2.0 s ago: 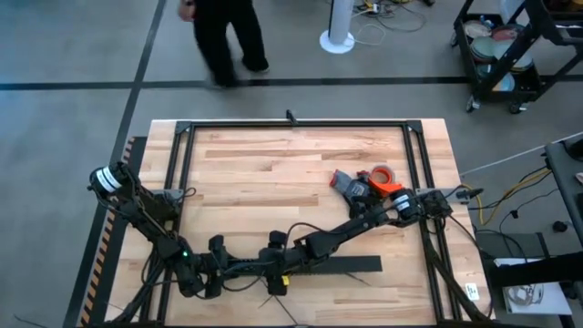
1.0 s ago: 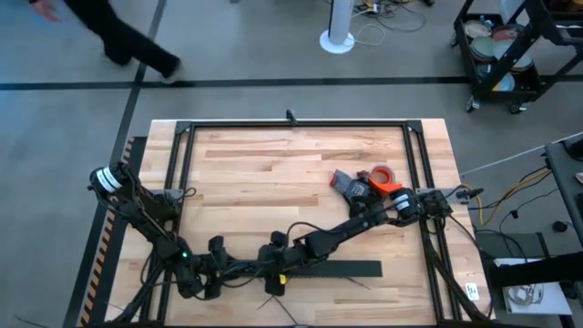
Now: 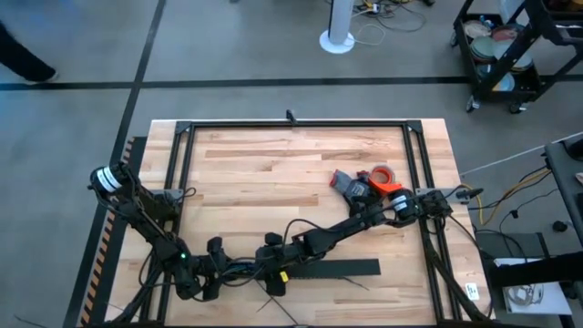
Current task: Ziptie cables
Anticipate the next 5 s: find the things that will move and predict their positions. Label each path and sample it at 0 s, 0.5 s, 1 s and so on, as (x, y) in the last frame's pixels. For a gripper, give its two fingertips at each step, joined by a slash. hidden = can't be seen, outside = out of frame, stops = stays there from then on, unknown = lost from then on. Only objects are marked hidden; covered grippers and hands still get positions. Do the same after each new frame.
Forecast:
black zip tie: (352, 282) (352, 282) (353, 283) (355, 280) (356, 272) (356, 269) (355, 268) (354, 267) (354, 267) (353, 272) (353, 276)
black zip tie: (272, 298) (272, 298) (273, 298) (276, 295) (279, 289) (280, 286) (279, 287) (278, 287) stops
left gripper: (251, 264)/(251, 270) (251, 264)/(251, 270) (251, 264)/(251, 270) (253, 263)/(253, 268) (255, 260)/(255, 265) (255, 259)/(255, 264) (254, 259)/(254, 264) (253, 259)/(253, 264) (252, 259)/(252, 264) (254, 257)/(254, 265) (258, 253)/(258, 270)

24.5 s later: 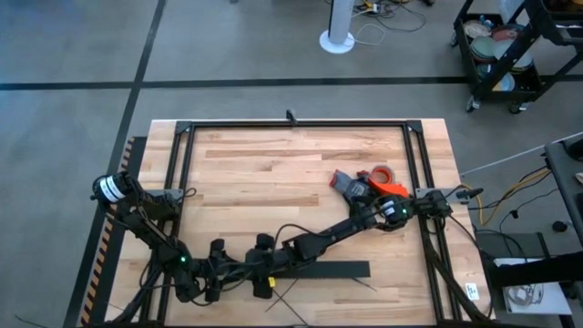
black slotted cable organizer: (296, 271) (296, 270) (296, 269) (296, 269) (295, 269) (295, 263) (295, 260) (297, 259) (297, 257) (294, 258) (292, 258)
black zip tie: (359, 282) (359, 281) (359, 280) (359, 279) (359, 279) (359, 271) stops
black zip tie: (281, 295) (282, 295) (282, 295) (282, 294) (282, 293) (283, 288) stops
left gripper: (253, 267)/(253, 272) (253, 267)/(253, 271) (253, 266)/(253, 271) (253, 266)/(253, 271) (253, 265)/(253, 270) (254, 260)/(254, 264) (254, 257)/(254, 261) stops

